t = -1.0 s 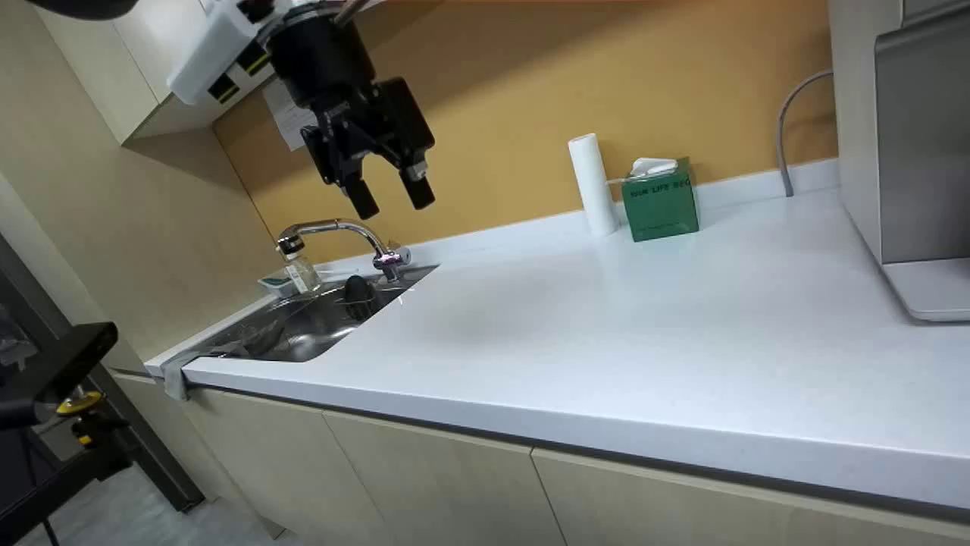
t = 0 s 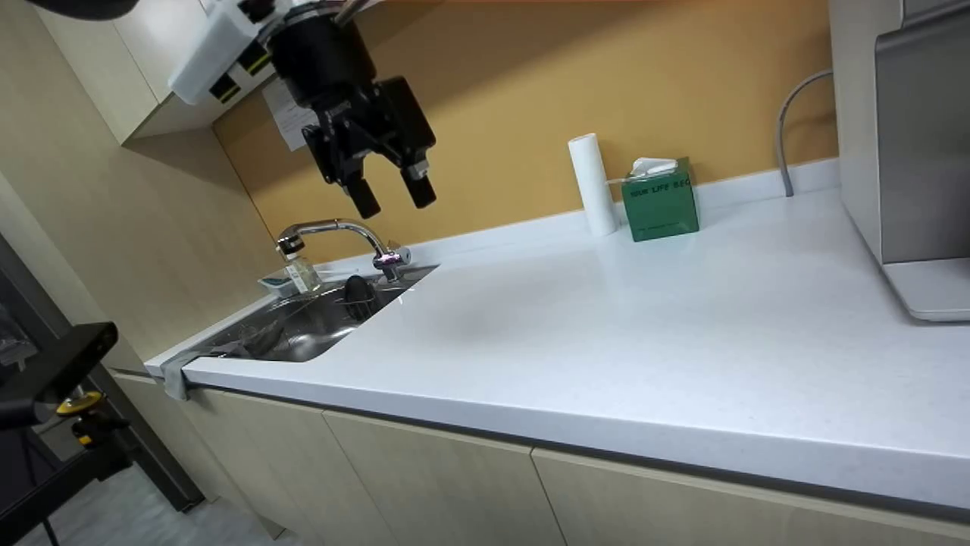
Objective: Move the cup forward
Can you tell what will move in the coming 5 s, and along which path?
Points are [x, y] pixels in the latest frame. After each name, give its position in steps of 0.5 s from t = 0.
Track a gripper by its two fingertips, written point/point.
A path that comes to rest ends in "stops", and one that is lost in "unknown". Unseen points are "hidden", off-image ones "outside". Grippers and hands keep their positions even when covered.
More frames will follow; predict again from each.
black two-finger robot gripper: [371, 214]/[426, 203] [478, 149]/[546, 136] [584, 112]/[682, 76] [683, 104]/[819, 62] [792, 114]/[968, 65] [827, 148]/[968, 100] [908, 189]/[968, 145] [945, 196]/[968, 155] [953, 211]/[968, 170] outside outside

